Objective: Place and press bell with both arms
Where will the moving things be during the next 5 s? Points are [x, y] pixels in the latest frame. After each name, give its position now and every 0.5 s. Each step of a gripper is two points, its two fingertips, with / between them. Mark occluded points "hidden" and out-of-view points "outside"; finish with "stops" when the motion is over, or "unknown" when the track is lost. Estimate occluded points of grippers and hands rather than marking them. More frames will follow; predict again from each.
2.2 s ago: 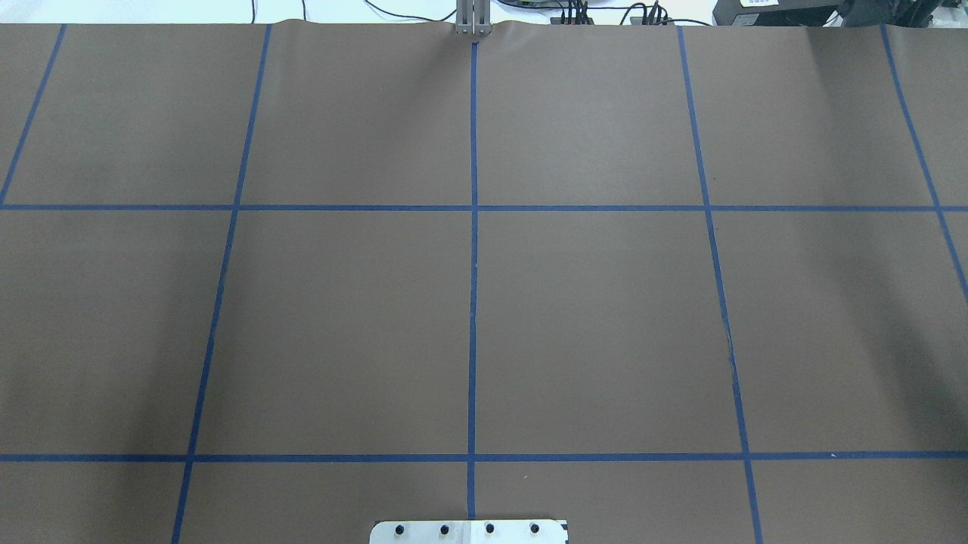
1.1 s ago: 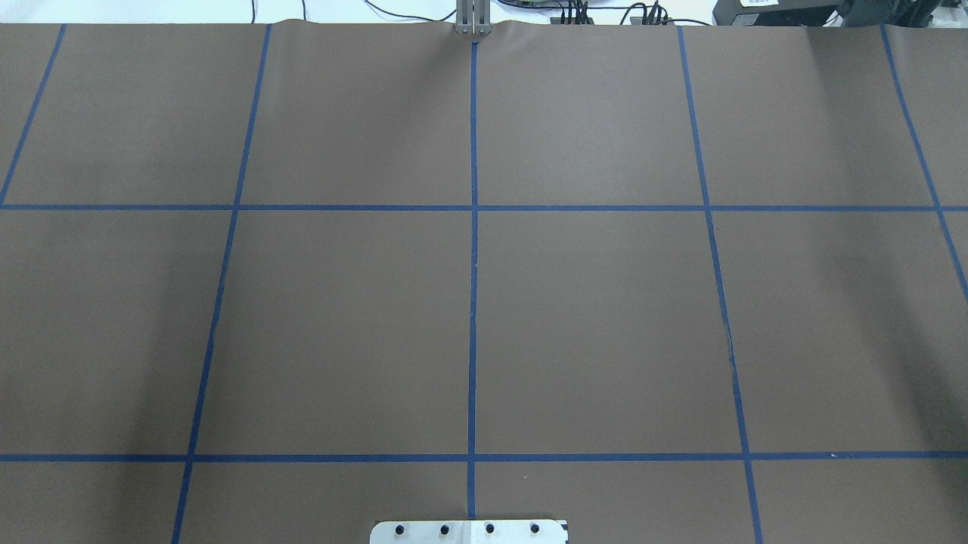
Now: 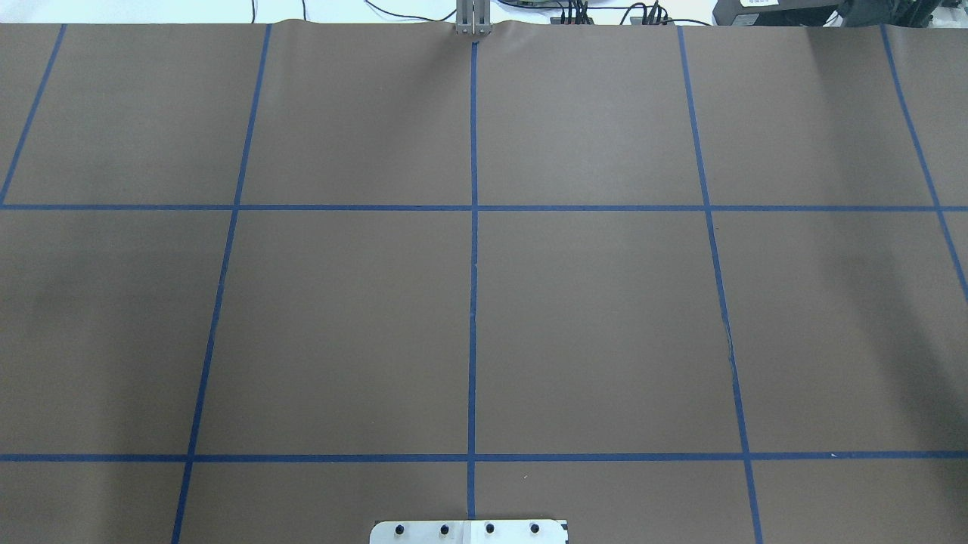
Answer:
robot's right gripper: outside outside [962, 237]/outside [951, 240]/outside [939, 247]/outside [933, 251]/outside [929, 253]/outside [927, 254]/[966, 235] [926, 254]/[966, 234] stops

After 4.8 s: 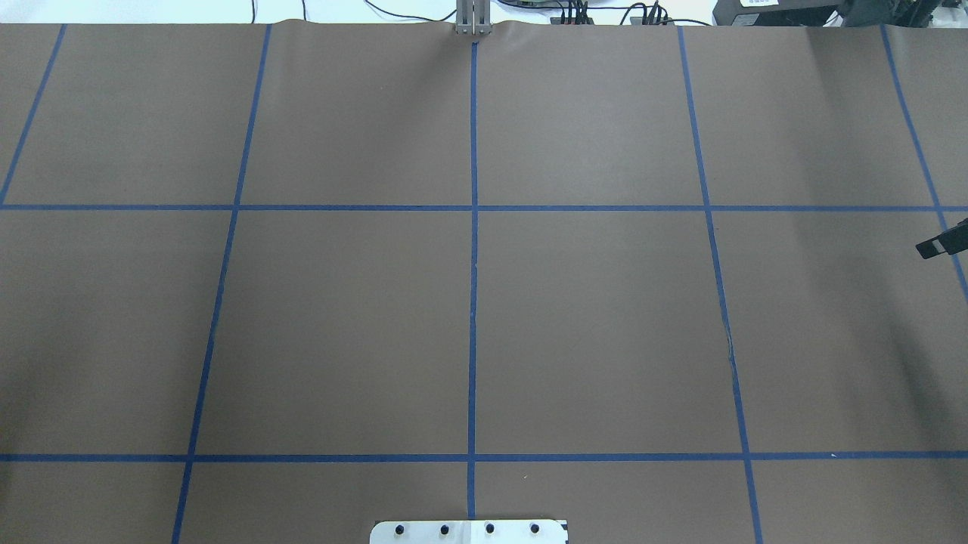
blue bell with cream button: hidden hidden hidden hidden hidden hidden hidden hidden [78, 340] [198, 291] [317, 243]
robot's left gripper: outside outside outside outside outside outside outside outside/[8, 429] [59, 339]/[89, 350] [154, 258]/[188, 266] [291, 224]/[330, 232]

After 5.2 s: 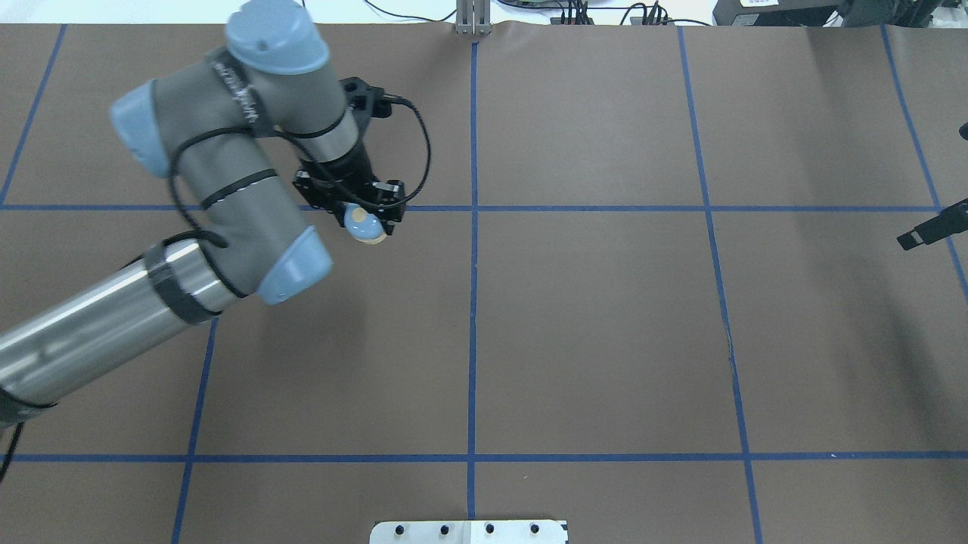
blue bell with cream button: [365, 224] hidden hidden hidden hidden hidden hidden [473, 266] stops
robot's left gripper: [346, 222]/[386, 230] [446, 236]/[486, 239] [455, 255]/[493, 256] [455, 265]/[493, 266] [455, 269]/[494, 270] [450, 256]/[500, 257] [409, 217]/[466, 215] [288, 218]/[346, 218] [181, 213]/[238, 217] [148, 213]/[205, 218] [146, 215]/[204, 221]
robot's right gripper: [904, 243]/[943, 223] [903, 242]/[942, 223] [903, 241]/[941, 222] [903, 241]/[941, 222] [903, 241]/[941, 222] [901, 239]/[939, 219] [869, 223]/[910, 204] [721, 220]/[772, 212] [565, 254]/[603, 256] [491, 255]/[491, 255] [479, 253]/[479, 253]

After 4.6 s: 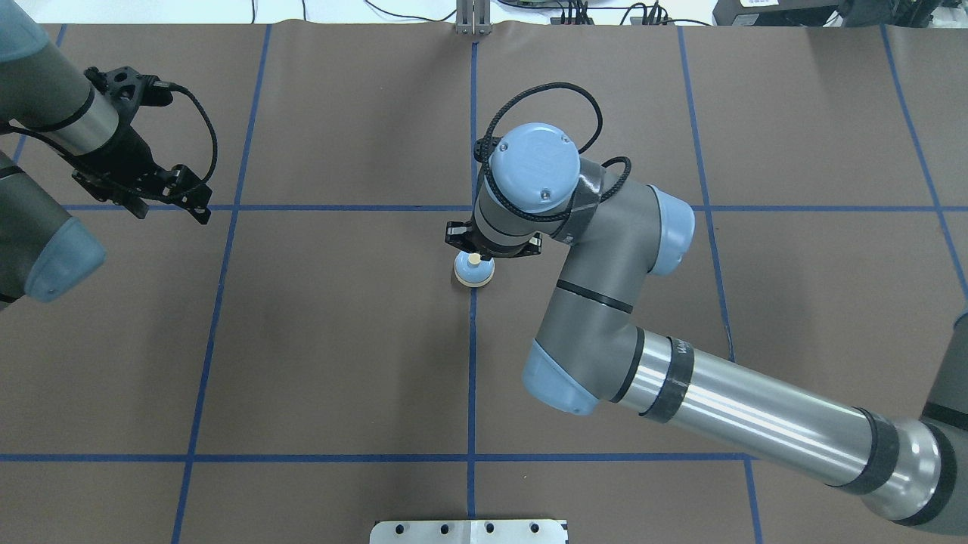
robot's left gripper: [147, 213]/[204, 219] [146, 216]/[204, 221] [146, 216]/[203, 221] [146, 215]/[203, 221] [146, 215]/[203, 221] [145, 213]/[202, 218] [98, 201]/[154, 212] outside/[14, 194] outside outside outside
robot's right gripper: [483, 253]/[483, 253] [479, 253]/[479, 253] [483, 257]/[483, 257] [476, 257]/[476, 257] [469, 255]/[469, 255] [496, 234]/[496, 234] [647, 218]/[647, 218] [811, 190]/[845, 189] outside outside outside

